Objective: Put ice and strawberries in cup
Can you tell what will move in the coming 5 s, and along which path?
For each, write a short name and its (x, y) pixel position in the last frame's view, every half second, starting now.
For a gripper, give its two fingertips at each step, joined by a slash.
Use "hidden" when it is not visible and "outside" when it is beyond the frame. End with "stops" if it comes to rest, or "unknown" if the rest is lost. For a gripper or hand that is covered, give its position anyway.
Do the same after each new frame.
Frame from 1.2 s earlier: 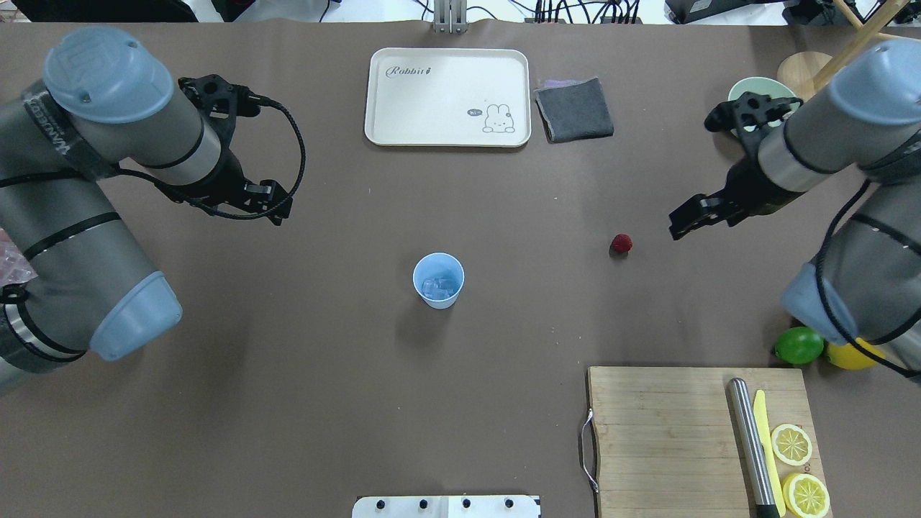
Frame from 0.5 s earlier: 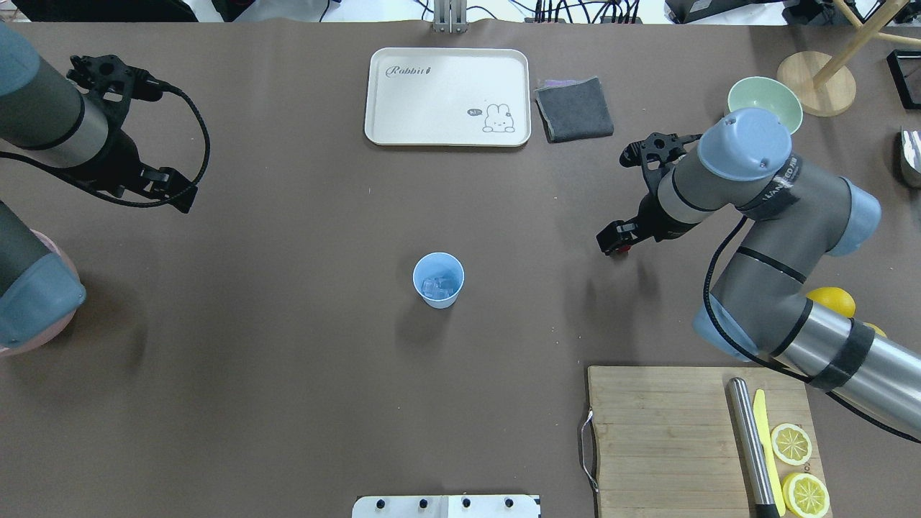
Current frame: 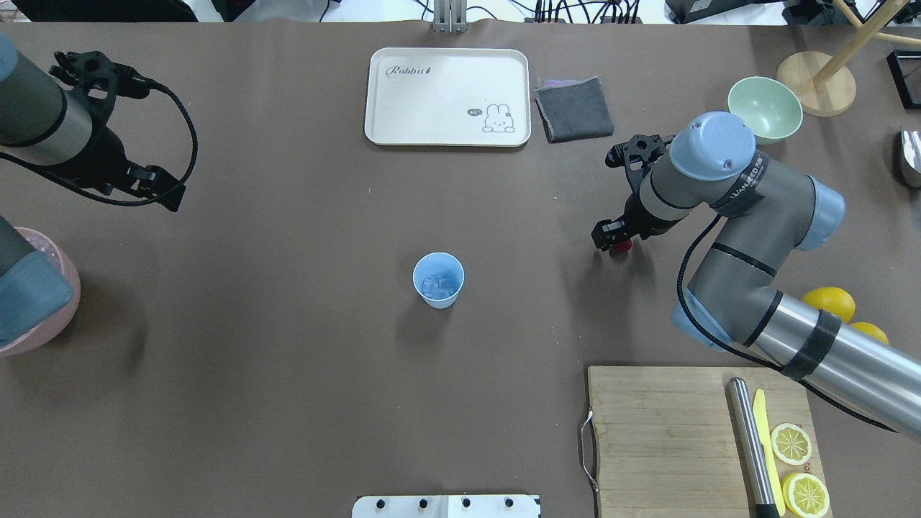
red strawberry: (622, 245) (616, 241) (577, 228) (490, 253) (457, 275) (446, 278) (440, 274) stops
robot's left gripper: (114, 189)/(176, 205) (113, 188)/(175, 204) (71, 169)/(133, 189) outside/(41, 176) outside/(33, 179) outside/(31, 182) outside/(31, 182) outside/(27, 176) outside outside outside
robot's right gripper: (604, 246)/(642, 235) (608, 243)/(624, 238) (568, 225)/(586, 221) (480, 250)/(500, 249) (441, 277)/(461, 275) (434, 275)/(454, 273) (423, 269)/(455, 267) (485, 234)/(545, 233) (703, 195)/(763, 184) outside outside

